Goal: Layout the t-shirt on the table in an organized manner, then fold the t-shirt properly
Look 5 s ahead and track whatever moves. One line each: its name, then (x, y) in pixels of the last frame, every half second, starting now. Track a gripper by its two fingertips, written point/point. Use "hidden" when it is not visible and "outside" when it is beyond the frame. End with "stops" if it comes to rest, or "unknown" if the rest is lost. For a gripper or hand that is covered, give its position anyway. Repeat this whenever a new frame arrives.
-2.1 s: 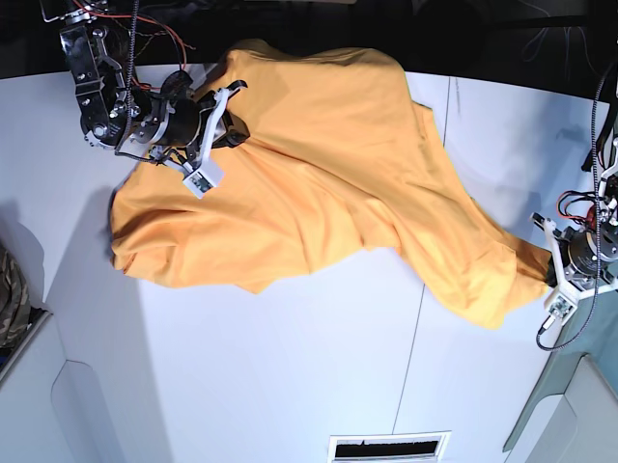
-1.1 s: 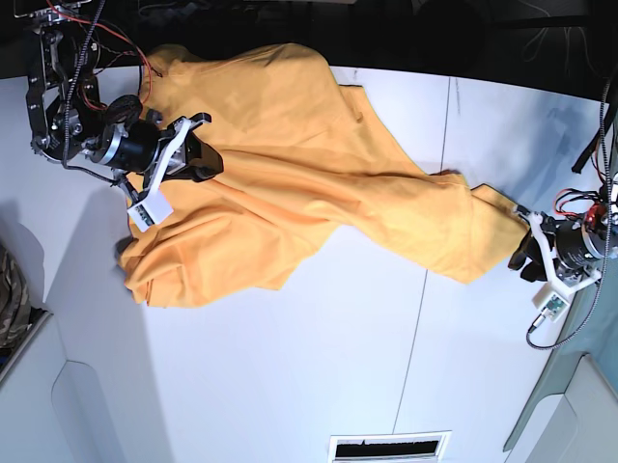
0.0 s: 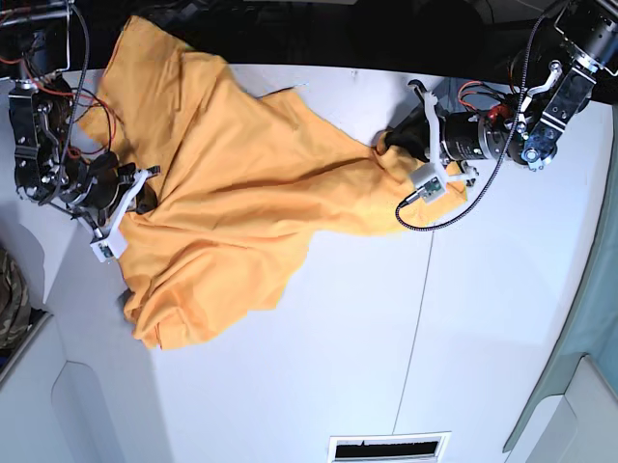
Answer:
orange t-shirt: (232, 185) (201, 201) (214, 205) (212, 198) (179, 195) (179, 195) (180, 196) (195, 203) (269, 229) (316, 245) (323, 245)
robot's left gripper: (386, 120)/(385, 119) (333, 100)/(333, 99) (363, 221)/(362, 219) (317, 283)/(298, 264) (304, 297)/(282, 285) (309, 307)/(284, 297) (269, 284)/(253, 278) (304, 318)/(302, 317) (416, 365)/(415, 364) (441, 338)/(440, 338) (442, 341)/(441, 340)
robot's right gripper: (158, 197)/(158, 197) (172, 270)/(172, 270) (251, 171)/(251, 171) (212, 118)/(212, 118) (141, 132)/(141, 132) (145, 131)/(145, 131) (146, 131)/(146, 131) (144, 132)/(144, 132) (108, 158)/(108, 158) (189, 184)/(168, 182) (211, 186)/(211, 186)

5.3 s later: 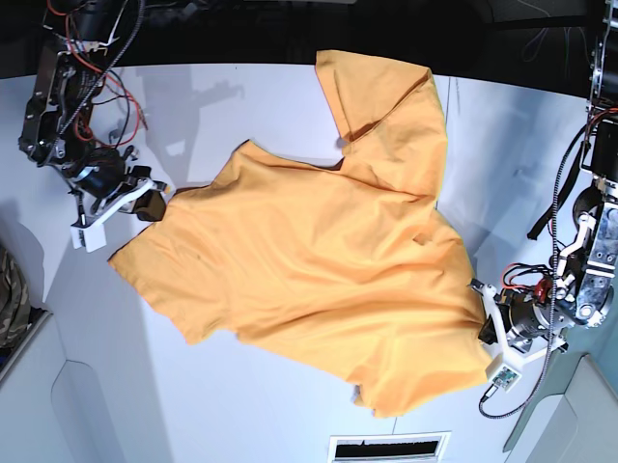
orange t-shirt: (326, 245) (328, 243) (328, 243) (331, 243) (333, 242) (332, 236) (328, 232) (308, 248) (298, 253) (298, 253) (298, 260)
robot's left gripper: (471, 339)/(470, 338) (464, 323)/(463, 322) (464, 322)/(463, 322) (475, 315)/(474, 314) (473, 312)/(472, 311) (473, 311)/(472, 310) (467, 279)/(466, 278) (459, 215)/(447, 202) (466, 188)/(452, 174) (436, 184)/(421, 169) (420, 185)/(418, 183)
robot's right gripper: (169, 218)/(169, 218) (166, 213)/(145, 209) (257, 196)/(239, 193) (230, 237)/(230, 237) (249, 202)/(221, 200) (304, 197)/(302, 197) (216, 252)/(213, 253) (139, 344)/(136, 344) (171, 267)/(145, 265) (174, 192)/(149, 189) (185, 188)/(182, 188)

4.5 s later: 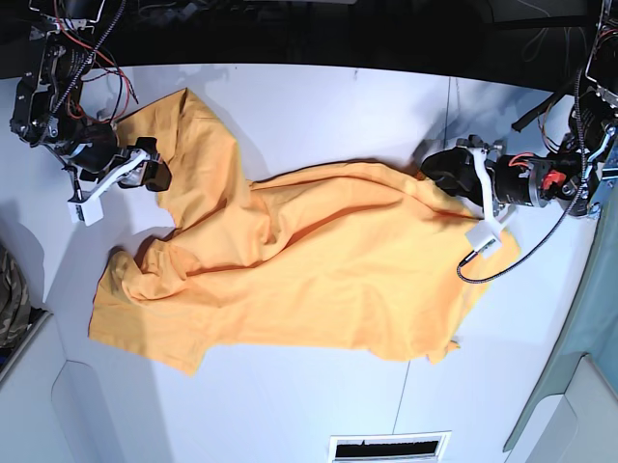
orange t-shirt: (298, 253) (298, 260) (264, 269) (258, 264) (259, 262) (259, 261) (260, 261) (262, 260) (262, 260) (262, 259) (257, 256)
robot's left gripper: (436, 184)/(421, 169) (420, 185)/(418, 183) (479, 231)/(479, 230) (402, 172)/(387, 139) (385, 165)/(363, 155) (330, 147)/(326, 145) (424, 185)/(423, 185) (418, 178)/(394, 160) (381, 135)/(358, 123) (371, 139)/(370, 139) (476, 160)/(475, 159)
robot's right gripper: (174, 192)/(149, 189) (185, 188)/(182, 188) (87, 263)/(85, 263) (92, 232)/(85, 232) (122, 227)/(100, 226) (123, 229)/(101, 227) (121, 243)/(99, 241) (142, 249)/(120, 246) (144, 250)/(121, 247) (138, 232)/(125, 230) (103, 207)/(100, 206)

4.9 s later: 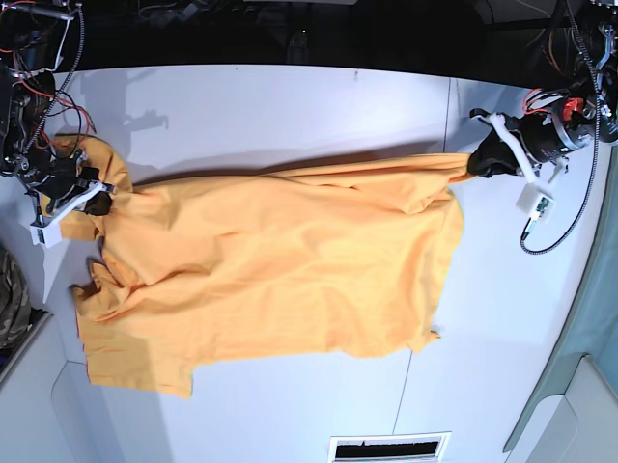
orange t-shirt: (255, 260) (267, 236) (267, 230) (267, 230) (267, 230) (271, 230) (282, 234) (288, 236) (288, 236) (293, 240) (298, 242)
robot's left gripper: (466, 169)/(465, 169) (443, 82)/(442, 81) (516, 169)/(500, 157) (502, 212)/(481, 203) (451, 211)/(430, 207) (474, 211)/(473, 211) (499, 245)/(484, 238) (503, 204)/(488, 195) (463, 150)/(447, 140) (470, 154)/(455, 144) (489, 162)/(473, 152)
robot's right gripper: (108, 212)/(107, 212) (112, 183)/(98, 179) (72, 210)/(51, 202) (70, 255)/(48, 242) (120, 238)/(95, 230) (95, 239)/(94, 238) (96, 258)/(68, 249) (103, 174)/(75, 171) (96, 136)/(95, 135) (126, 211)/(125, 212) (156, 291)/(129, 290)

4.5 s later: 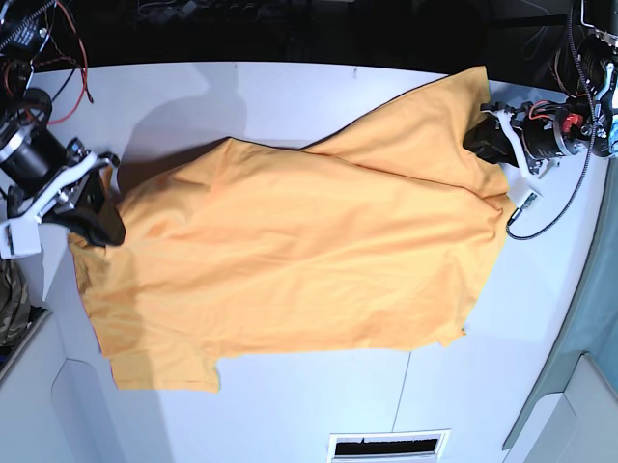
orange t-shirt: (294, 240) (299, 242) (303, 244) (305, 245) (298, 243) (296, 242) (295, 241) (295, 241) (289, 237) (278, 215) (274, 193)
robot's left gripper: (474, 156)/(458, 145) (490, 162)/(474, 151) (493, 160)/(477, 151) (491, 158)/(475, 150) (513, 123)/(500, 120) (479, 90)/(463, 87) (465, 88)/(448, 83) (461, 87)/(451, 84) (474, 96)/(473, 95) (513, 106)/(512, 105) (530, 104)/(529, 104)
robot's right gripper: (124, 228)/(122, 228) (155, 286)/(128, 285) (128, 236)/(103, 232) (139, 243)/(137, 242) (90, 246)/(88, 245) (103, 237)/(87, 234) (83, 237)/(60, 231) (99, 237)/(82, 230) (67, 234)/(67, 234) (19, 105)/(18, 105) (27, 38)/(27, 38)

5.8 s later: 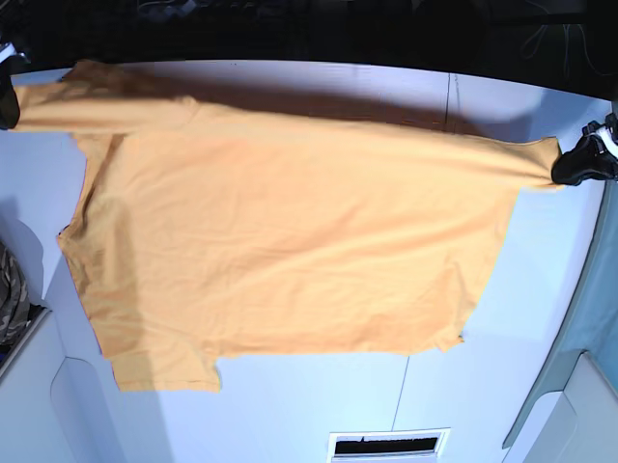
orange t-shirt: (275, 220) (271, 231) (271, 231) (271, 231) (271, 232) (270, 228) (264, 211) stops
robot's left gripper: (554, 180)/(554, 180) (517, 213)/(516, 212) (536, 191)/(523, 188) (516, 190)/(500, 185) (512, 250)/(498, 246) (461, 203)/(460, 203) (431, 142)/(431, 141) (457, 234)/(441, 223) (485, 249)/(469, 245) (484, 267)/(467, 267) (456, 267)/(454, 267)
robot's right gripper: (12, 117)/(11, 117) (47, 180)/(47, 180) (37, 143)/(21, 136) (59, 162)/(40, 154) (64, 244)/(53, 239) (131, 236)/(131, 236) (113, 186)/(113, 186) (91, 271)/(73, 269) (66, 275)/(50, 268) (74, 265)/(58, 258) (94, 269)/(93, 269)

